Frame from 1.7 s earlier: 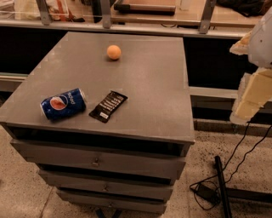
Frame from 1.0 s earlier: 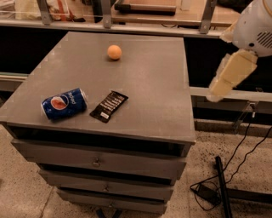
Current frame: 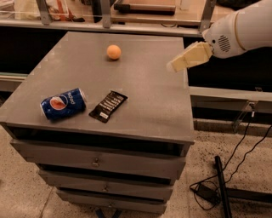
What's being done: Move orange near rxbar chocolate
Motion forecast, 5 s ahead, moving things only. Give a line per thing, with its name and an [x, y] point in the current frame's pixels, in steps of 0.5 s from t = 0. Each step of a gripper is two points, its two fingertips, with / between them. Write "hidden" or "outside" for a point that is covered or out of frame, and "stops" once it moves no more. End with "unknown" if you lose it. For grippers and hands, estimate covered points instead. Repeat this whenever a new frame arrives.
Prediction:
robot gripper: [170, 67]/[203, 33] [166, 67]/[201, 31] [157, 67]/[192, 32] [143, 66]/[176, 34] [125, 63]/[154, 32] [113, 61]/[139, 32] [114, 60]/[138, 33] [113, 62]/[133, 40] [111, 60]/[119, 49] [108, 62]/[116, 50] [105, 62]/[116, 48]

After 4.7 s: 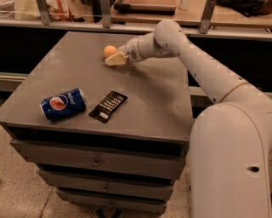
orange: [110, 53] [110, 53] [110, 53] [110, 53] [108, 54] [114, 53] [126, 52] [132, 63] [134, 72] [134, 79] [133, 84]
robot gripper: [107, 62]/[115, 50] [104, 62]/[116, 48] [100, 63]/[117, 45] [99, 62]/[115, 44] [101, 57]/[106, 49] [107, 57]/[113, 48] [119, 55]/[125, 46] [124, 68]/[130, 58] [126, 77]/[133, 66] [127, 84]/[133, 73] [125, 89]/[132, 77]

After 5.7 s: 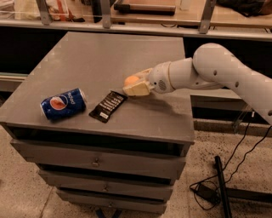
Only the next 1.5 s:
robot gripper: [125, 89]/[132, 78] [128, 89]/[142, 69] [130, 88]/[152, 61] [132, 88]/[158, 55]

